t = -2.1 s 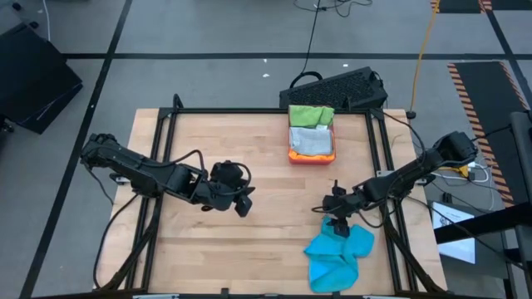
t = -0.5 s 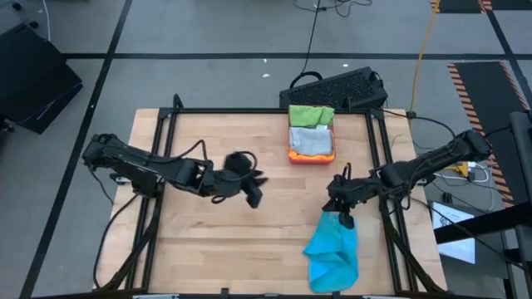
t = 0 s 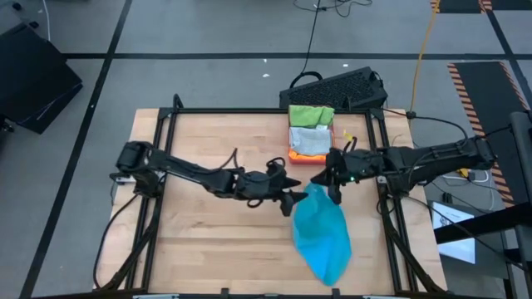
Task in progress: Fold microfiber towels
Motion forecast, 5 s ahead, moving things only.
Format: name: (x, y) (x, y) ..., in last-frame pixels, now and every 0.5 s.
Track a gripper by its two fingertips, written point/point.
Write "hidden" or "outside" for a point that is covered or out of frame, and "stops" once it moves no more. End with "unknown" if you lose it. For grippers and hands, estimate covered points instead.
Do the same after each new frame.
blue microfiber towel: (322, 232) (320, 217) (314, 213) (313, 212) (309, 216) (302, 221) (296, 223) (293, 223) (289, 222) (286, 218) (279, 211)
robot's left gripper: (301, 183)/(307, 194) (300, 179)/(304, 184) (305, 172)/(305, 172) (303, 178)/(303, 178) (303, 192)/(303, 193) (292, 197)/(292, 197) (284, 203)/(284, 204) (279, 201)/(279, 201) (275, 203)/(274, 204) (272, 199)/(272, 199) (277, 175)/(278, 176)
robot's right gripper: (311, 182)/(311, 182) (309, 164)/(309, 164) (314, 167)/(314, 166) (316, 178)/(317, 167) (304, 182)/(300, 172) (291, 177)/(285, 167) (285, 186)/(276, 174) (278, 190)/(272, 177) (275, 192)/(270, 182) (279, 191)/(278, 191) (292, 177)/(292, 177)

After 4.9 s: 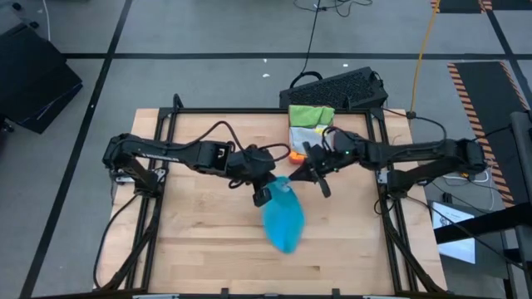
blue microfiber towel: (283, 214) (279, 208) (281, 200) (282, 195) (284, 190) (286, 186) (286, 186) (286, 186) (285, 187) (286, 188) (289, 192)
robot's left gripper: (275, 178)/(276, 179) (276, 168)/(280, 178) (275, 197)/(279, 206) (282, 203)/(284, 210) (288, 188)/(292, 197) (291, 186)/(295, 193) (288, 189)/(292, 197) (292, 186)/(297, 194) (291, 192)/(293, 196) (286, 185)/(286, 186) (267, 186)/(267, 186)
robot's right gripper: (289, 178)/(289, 178) (304, 177)/(304, 177) (305, 153)/(305, 153) (307, 141)/(307, 141) (306, 143)/(306, 143) (304, 144)/(304, 144) (304, 145)/(304, 145) (304, 145)/(304, 145) (304, 145)/(304, 145) (307, 156)/(307, 156) (320, 171)/(320, 171)

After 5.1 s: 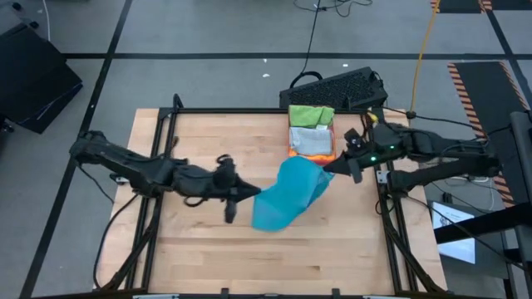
blue microfiber towel: (290, 194) (300, 217) (285, 195) (292, 226) (299, 234) (287, 196) (287, 202) stops
robot's left gripper: (263, 190)/(263, 190) (233, 228)/(233, 229) (237, 165)/(237, 165) (254, 217)/(254, 217) (244, 192)/(244, 192) (247, 182)/(247, 182) (242, 202)/(242, 202) (242, 212)/(242, 212) (238, 211)/(240, 220) (240, 184)/(243, 194) (240, 194)/(240, 197)
robot's right gripper: (323, 169)/(323, 169) (349, 200)/(349, 200) (335, 162)/(335, 162) (338, 205)/(338, 205) (328, 181)/(328, 181) (320, 173)/(320, 173) (324, 189)/(324, 189) (329, 207)/(329, 207) (331, 215)/(332, 210) (328, 213)/(329, 208) (315, 201)/(315, 196)

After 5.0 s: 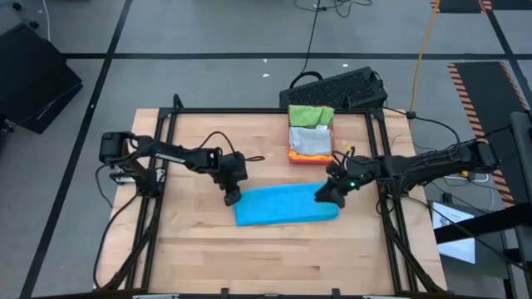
blue microfiber towel: (285, 203) (290, 203) (292, 203) (293, 203) (295, 202) (300, 201) (303, 195) (304, 184) (299, 181) (293, 181) (298, 184)
robot's left gripper: (240, 194)/(240, 197) (250, 195)/(250, 196) (256, 196)/(256, 196) (258, 196)/(258, 197) (256, 197)/(257, 200) (247, 200)/(251, 209) (262, 185)/(265, 192) (265, 167)/(270, 173) (275, 168)/(278, 172) (303, 173)/(300, 176) (306, 179)/(304, 182)
robot's right gripper: (315, 201)/(315, 196) (272, 182)/(272, 175) (261, 194)/(258, 185) (258, 197)/(257, 193) (263, 194)/(263, 193) (275, 190)/(275, 190) (286, 184)/(286, 184) (298, 167)/(298, 167) (303, 160)/(303, 160) (298, 155)/(298, 155) (313, 171)/(313, 171)

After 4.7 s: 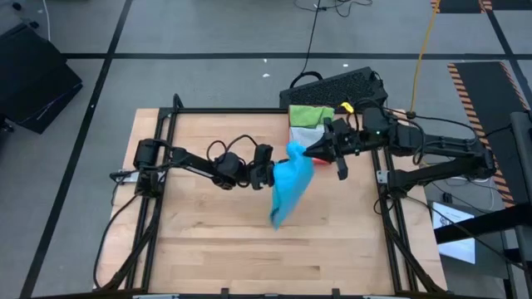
blue microfiber towel: (291, 180) (302, 187) (312, 193) (312, 194) (313, 195) (314, 195) (308, 199) (292, 207) (286, 221) (285, 213) (291, 212)
robot's left gripper: (302, 172)/(296, 175) (296, 175)/(298, 179) (285, 179)/(289, 186) (282, 191)/(287, 200) (296, 195)/(296, 199) (306, 195)/(306, 196) (300, 185)/(300, 185) (275, 208)/(275, 208) (273, 195)/(273, 195) (271, 173)/(271, 174) (271, 176)/(275, 183)
robot's right gripper: (302, 153)/(302, 153) (318, 186)/(318, 186) (311, 189)/(311, 189) (312, 191)/(312, 191) (313, 192)/(313, 192) (313, 192)/(313, 192) (308, 179)/(308, 179) (310, 194)/(310, 194) (288, 199)/(288, 199) (282, 181)/(282, 181) (290, 176)/(290, 176)

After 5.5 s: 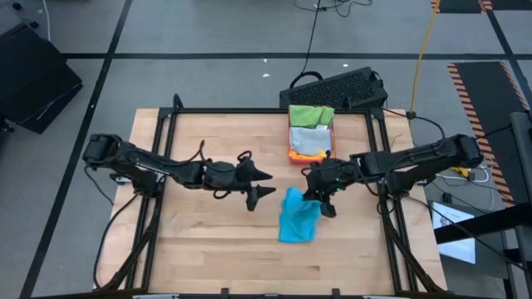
blue microfiber towel: (298, 216) (299, 216) (300, 216) (300, 215) (299, 214) (298, 213) (296, 210) (292, 202) (286, 190) (284, 188) (282, 186)
robot's left gripper: (272, 177)/(276, 189) (295, 184)/(297, 199) (306, 187)/(309, 202) (303, 183)/(307, 198) (304, 187)/(306, 196) (305, 191)/(305, 194) (292, 185)/(292, 185) (287, 169)/(287, 169) (281, 160)/(281, 160) (280, 158)/(280, 159) (280, 154)/(280, 154)
robot's right gripper: (302, 199)/(302, 199) (308, 204)/(308, 204) (311, 203)/(311, 203) (307, 194)/(307, 194) (305, 190)/(305, 190) (310, 194)/(310, 194) (307, 193)/(306, 191) (306, 205)/(307, 196) (310, 210)/(311, 199) (302, 210)/(304, 199) (296, 210)/(296, 209)

